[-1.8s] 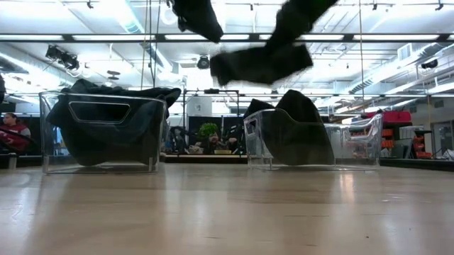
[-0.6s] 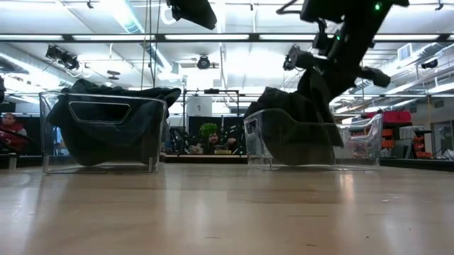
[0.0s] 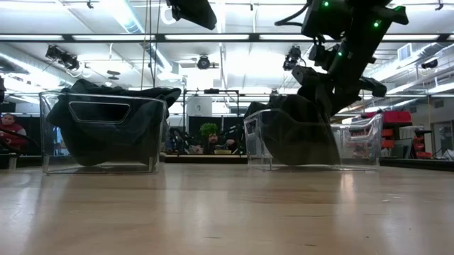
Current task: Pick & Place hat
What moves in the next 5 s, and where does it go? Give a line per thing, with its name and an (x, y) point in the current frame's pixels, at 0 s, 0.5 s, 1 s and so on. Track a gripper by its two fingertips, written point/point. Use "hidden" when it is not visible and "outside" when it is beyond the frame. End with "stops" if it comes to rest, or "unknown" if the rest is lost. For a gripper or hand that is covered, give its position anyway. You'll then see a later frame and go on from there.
dark fabric hat: hidden hidden hidden hidden hidden hidden hidden (7, 55) (73, 56) (156, 58) (216, 59)
robot's left gripper: (214, 25)/(216, 20) (203, 34)/(202, 28) (106, 22)/(83, 2) outside outside outside outside outside (118, 24)/(116, 23) (199, 36)/(199, 36) (235, 36)/(235, 36)
robot's right gripper: (315, 116)/(324, 117) (287, 75)/(297, 77) (276, 58)/(285, 62) (276, 59)/(285, 62) (276, 59)/(285, 62) (276, 59)/(284, 63) (275, 58)/(283, 62) (257, 39)/(264, 48) (253, 26)/(257, 37) (254, 27)/(256, 36) (244, 17)/(247, 23)

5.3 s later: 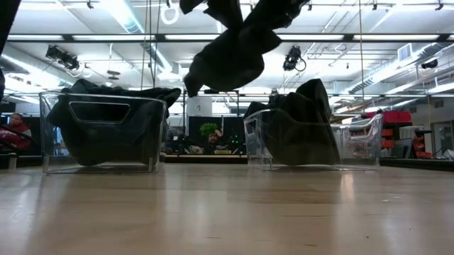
dark fabric hat: (306, 117) (306, 117) (306, 117) (308, 119) (311, 120) (314, 122) (316, 123) (317, 123) (319, 125) (321, 126) (322, 126)
dark fabric hat: (231, 59) (233, 52) (233, 57) (263, 67) (293, 78) (313, 81) (320, 76) (329, 82) (333, 97) (335, 102) (337, 107)
robot's left gripper: (244, 31)/(243, 31) (242, 32)/(241, 33) (241, 30)/(238, 34) outside outside outside stops
robot's right gripper: (243, 30)/(245, 34) (245, 44)/(247, 45) (253, 53)/(253, 54) (283, 36)/(284, 36) (313, 69)/(314, 69) (340, 81)/(343, 81) (343, 67)/(346, 68) (356, 70)/(358, 70) (359, 101)/(362, 102) (361, 105)/(370, 106) (355, 79)/(365, 83)

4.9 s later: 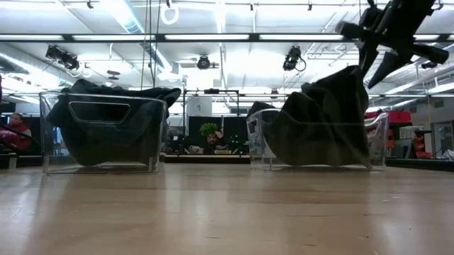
robot's left gripper: outside outside outside (105, 8)/(108, 4) (96, 22)/(98, 17) (88, 32)/(87, 24) (72, 11)/outside outside (95, 9)/outside (97, 28)/(84, 19) (97, 27)/(82, 18)
robot's right gripper: (356, 85)/(367, 88) (347, 57)/(354, 60) (359, 41)/(364, 44) (368, 33)/(371, 37) (352, 12)/(351, 18) (346, 35)/(344, 38) (344, 36)/(341, 40) (344, 39)/(340, 43) (342, 46)/(339, 49) (342, 46)/(339, 50) (340, 55)/(337, 58)

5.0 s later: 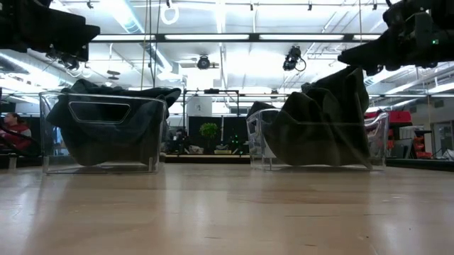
dark fabric hat: (337, 107) (336, 111) (336, 114) stops
robot's left gripper: (97, 27)/(82, 18) (101, 31)/(88, 24) stops
robot's right gripper: (340, 55)/(337, 58) (344, 72)/(339, 75) (347, 82)/(342, 85) (350, 95)/(345, 98) stops

